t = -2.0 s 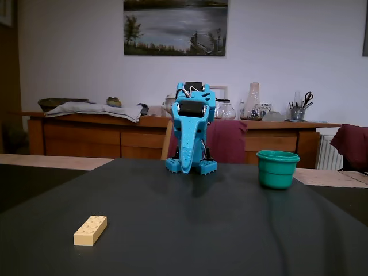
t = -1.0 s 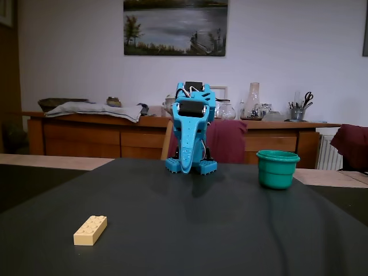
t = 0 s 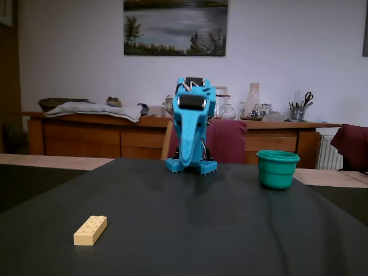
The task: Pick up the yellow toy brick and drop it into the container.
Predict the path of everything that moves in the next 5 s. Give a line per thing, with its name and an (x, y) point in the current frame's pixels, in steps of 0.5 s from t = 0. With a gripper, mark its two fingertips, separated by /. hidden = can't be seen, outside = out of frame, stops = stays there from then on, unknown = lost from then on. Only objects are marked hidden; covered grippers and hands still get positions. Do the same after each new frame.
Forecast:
gripper: (186, 158)/(186, 158) (189, 113)/(189, 113) (166, 154)/(166, 154) (112, 167)/(112, 167) (99, 172)/(99, 172) (67, 208)/(69, 208) (62, 209)/(95, 218) (76, 215)/(105, 222) (81, 218)/(112, 225) (67, 234)/(99, 242) (64, 238)/(95, 246)

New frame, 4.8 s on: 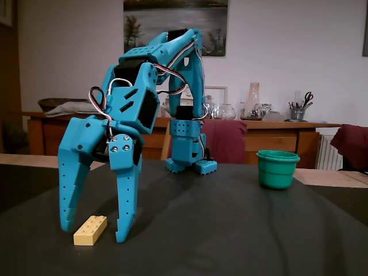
yellow toy brick: (90, 231) (90, 231) (91, 231) (107, 220) (184, 168) (262, 117) (288, 108) (280, 129) (280, 137) hidden hidden
gripper: (63, 238)/(95, 246) (68, 236)/(98, 244) (76, 230)/(105, 238) (77, 230)/(93, 234) (87, 225)/(94, 226) (230, 112)/(238, 112) (293, 114)/(297, 113) (275, 131)/(279, 131) (273, 135)/(277, 135) (274, 135)/(281, 135) (291, 71)/(291, 71)

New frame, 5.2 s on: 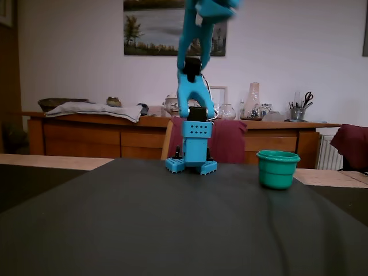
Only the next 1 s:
gripper: (235, 11)/(235, 11) (190, 49)/(190, 49) (183, 151)/(183, 151)

